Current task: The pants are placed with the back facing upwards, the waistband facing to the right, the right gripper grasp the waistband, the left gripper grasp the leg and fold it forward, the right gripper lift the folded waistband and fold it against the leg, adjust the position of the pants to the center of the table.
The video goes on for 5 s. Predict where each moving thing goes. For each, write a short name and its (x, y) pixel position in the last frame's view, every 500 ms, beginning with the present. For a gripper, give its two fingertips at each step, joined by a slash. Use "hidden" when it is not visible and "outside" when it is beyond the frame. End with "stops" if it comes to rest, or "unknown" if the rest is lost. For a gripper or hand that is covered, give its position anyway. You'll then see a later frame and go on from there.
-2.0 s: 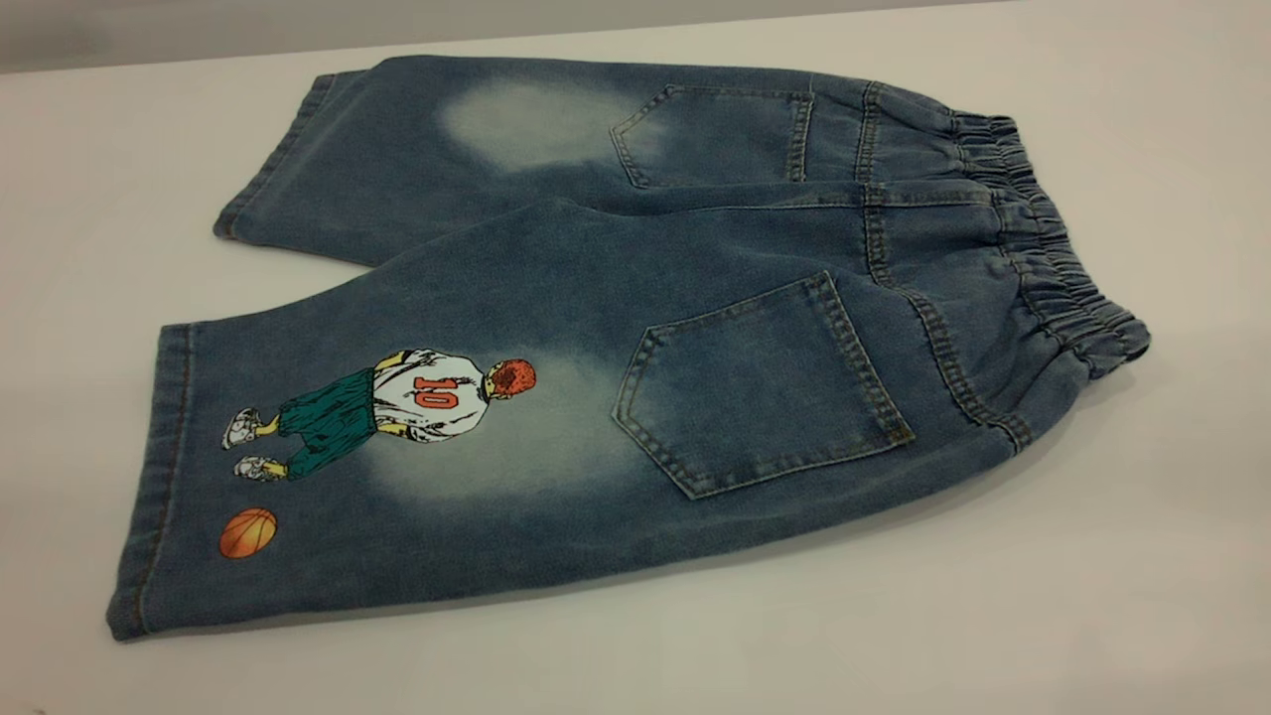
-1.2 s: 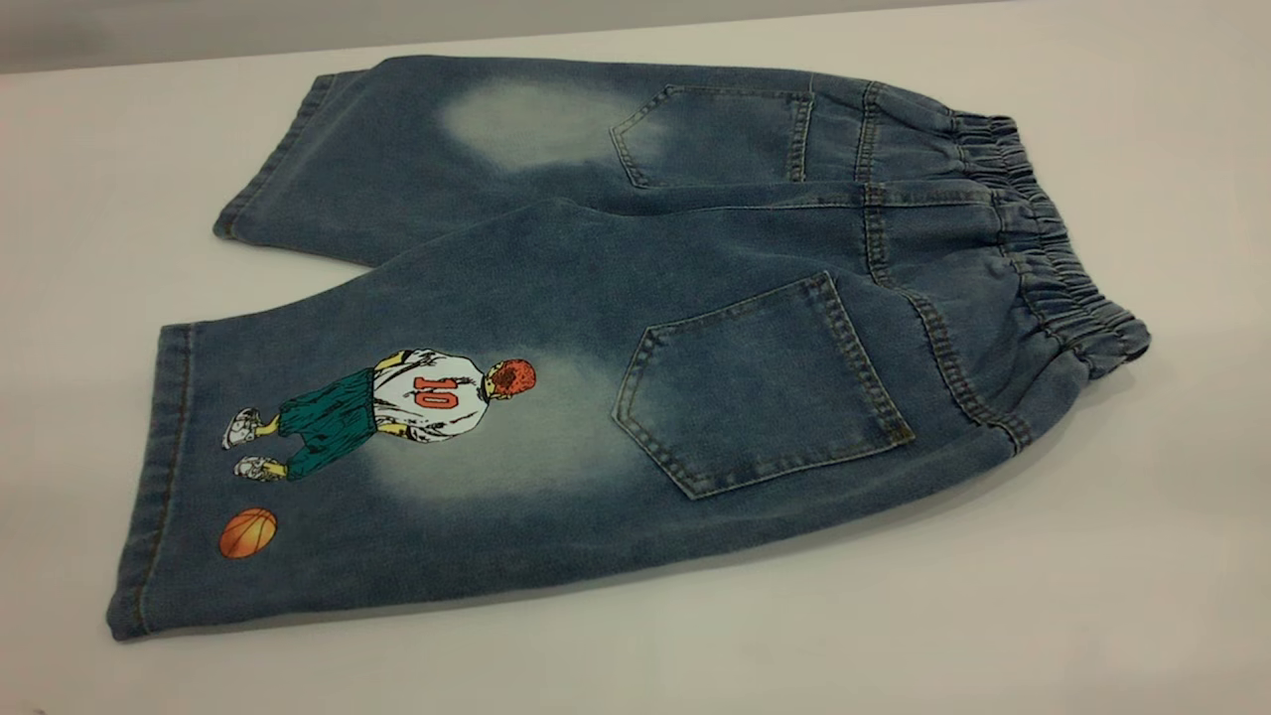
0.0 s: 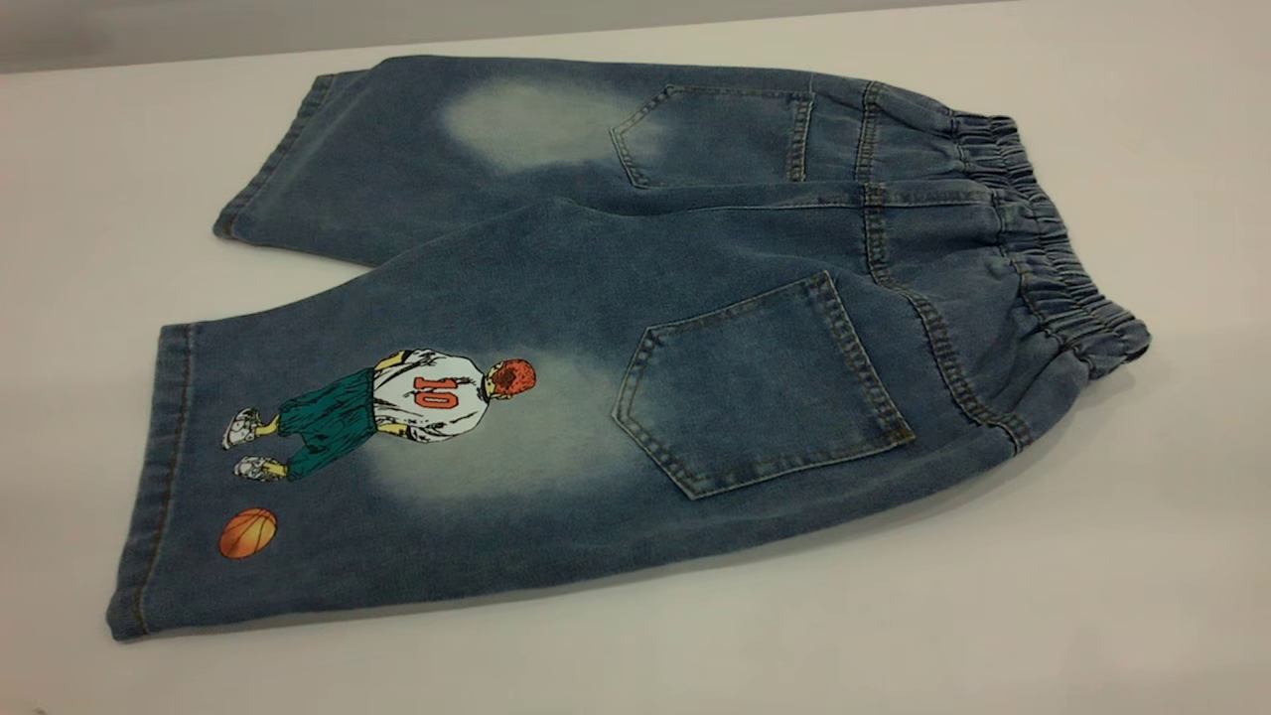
robot's left gripper: outside outside outside outside outside/(7, 99) outside/(20, 109) (3, 90)/(52, 97) stops
robot's right gripper: outside outside outside outside (1246, 215)/outside (1043, 357)/(1103, 390) (1162, 289)/(1210, 337) (1111, 338)/(1146, 391) (1079, 336)/(1110, 388) (1066, 304)/(1093, 355) (1058, 322)/(1076, 357)

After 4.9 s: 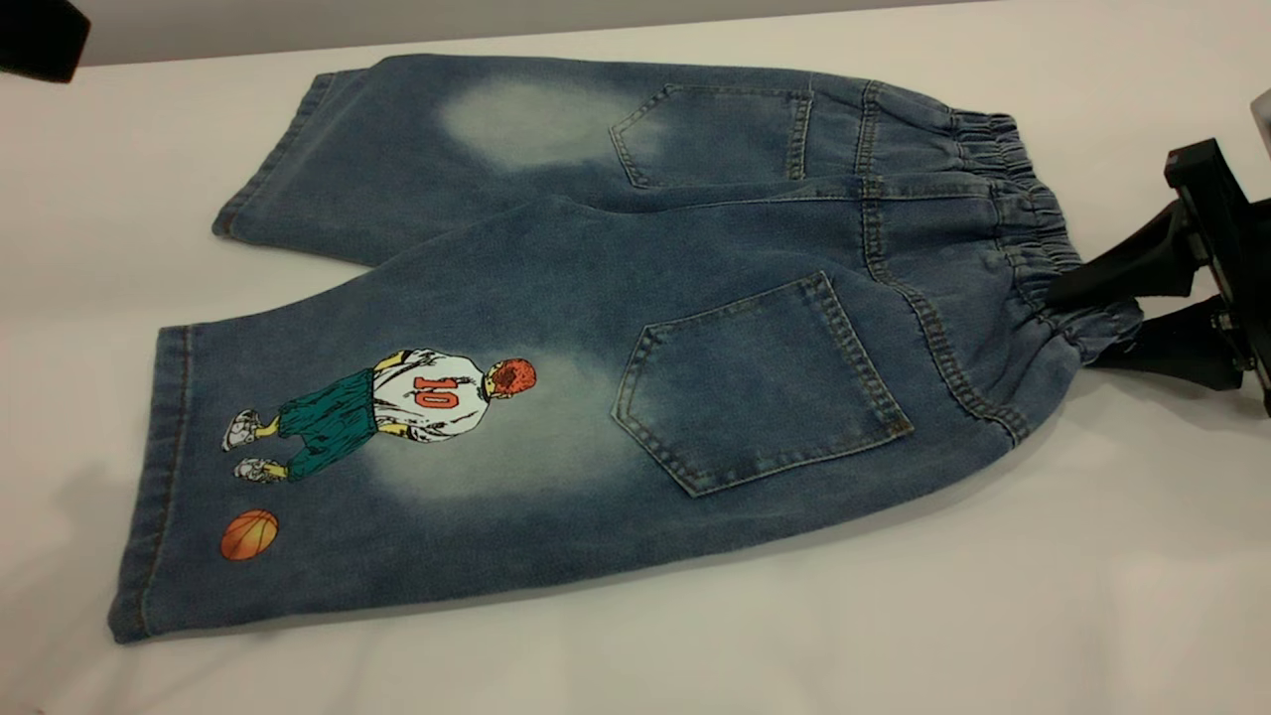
blue denim pants: (606, 338) (606, 338) (606, 338) (606, 338) (606, 338) (606, 338) (606, 335) (627, 326) (657, 266) (667, 193) (683, 172)
robot's left gripper: outside/(50, 83) (71, 246)/(119, 262) (145, 541)/(174, 591) (82, 580)/(112, 638) (107, 606)/(135, 664) (137, 623)/(165, 679) (157, 642)/(163, 653) (127, 583)/(133, 595) (14, 211)/(24, 223) outside outside
robot's right gripper: (1060, 316)/(1081, 355) (1064, 334)/(1067, 338) (1054, 313)/(1056, 317) (1053, 308)/(1055, 312) (1053, 308)/(1055, 312) (1047, 295)/(1049, 300) (1038, 257)/(1039, 264) (1127, 277)/(1128, 283) (1180, 194)/(1180, 201) (1197, 136)/(1197, 144) (1183, 160)/(1183, 167)

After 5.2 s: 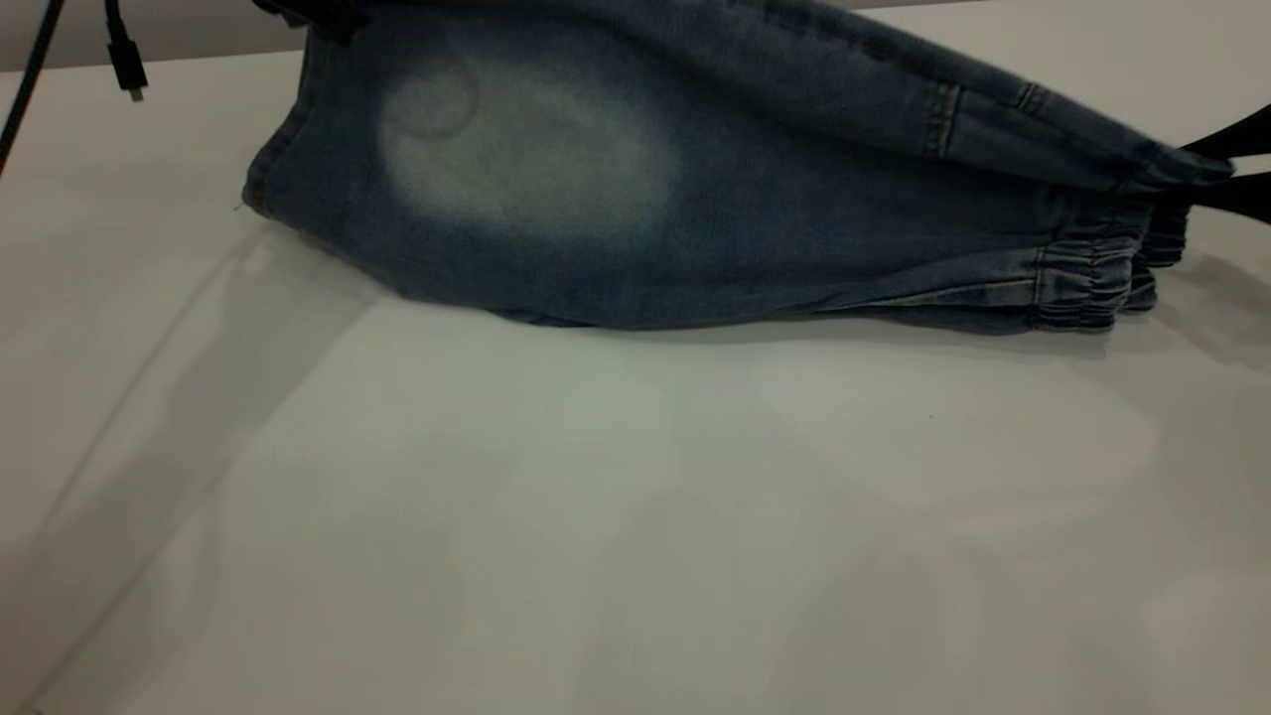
blue denim pants: (691, 175) (695, 179) (695, 188) (695, 196) stops
robot's left gripper: outside (333, 7)/(340, 16) (334, 3)/(350, 22) outside outside outside outside outside outside stops
robot's right gripper: (1154, 177)/(1154, 183) (1100, 137)/(1101, 144) (1097, 117)/(1101, 154) outside/(1137, 58) (1109, 125)/(1118, 220) (1114, 173)/(1134, 248) (1110, 156)/(1140, 252) (1092, 186)/(1128, 291) (1026, 199)/(1072, 295) (1025, 220)/(1059, 315) (1033, 223)/(1069, 309)

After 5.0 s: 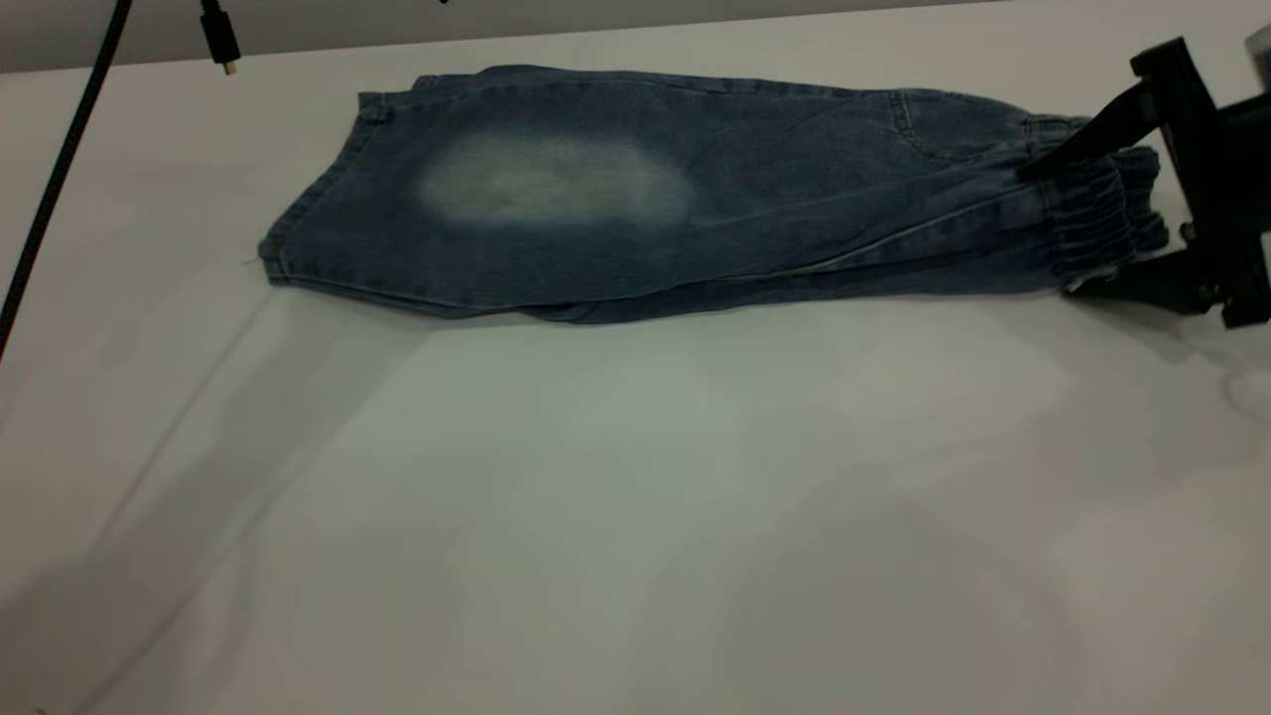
blue denim pants: (703, 195) (714, 189) (715, 187) (719, 156) (746, 156) (773, 165) (780, 173) (776, 200) (760, 223) (738, 243) (713, 262)
robot's left gripper: outside outside outside/(508, 6) (664, 111)/(699, 154) (831, 148)/(866, 186) (660, 82)/(695, 118) (629, 186)/(660, 219) (701, 255)/(731, 287) (604, 42)/(637, 72) outside outside
robot's right gripper: (1037, 220)/(1073, 305) (1074, 241)/(1093, 276) (1066, 186)/(1072, 198) outside outside outside outside outside outside outside (595, 217)/(605, 222)

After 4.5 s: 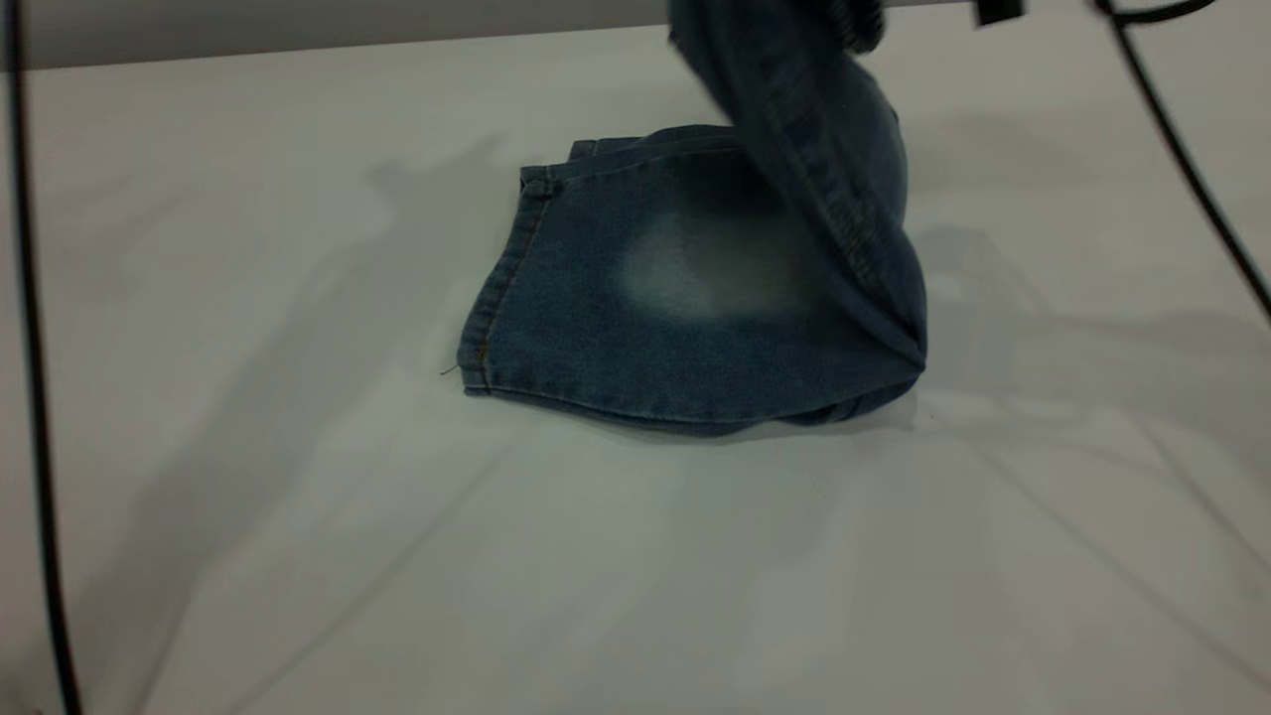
blue denim pants: (739, 242) (714, 261) (689, 280) (672, 282) (671, 282) (671, 282) (671, 286) (652, 339) (675, 371) stops
robot's right gripper: outside (596, 208)/(607, 214) (546, 171)/(576, 188) (429, 39)/(487, 100) (417, 48)/(493, 112) (526, 130)/(597, 161) (617, 263)/(680, 294) (559, 341)/(633, 355) (667, 391)/(741, 375) (543, 98)/(625, 86) outside

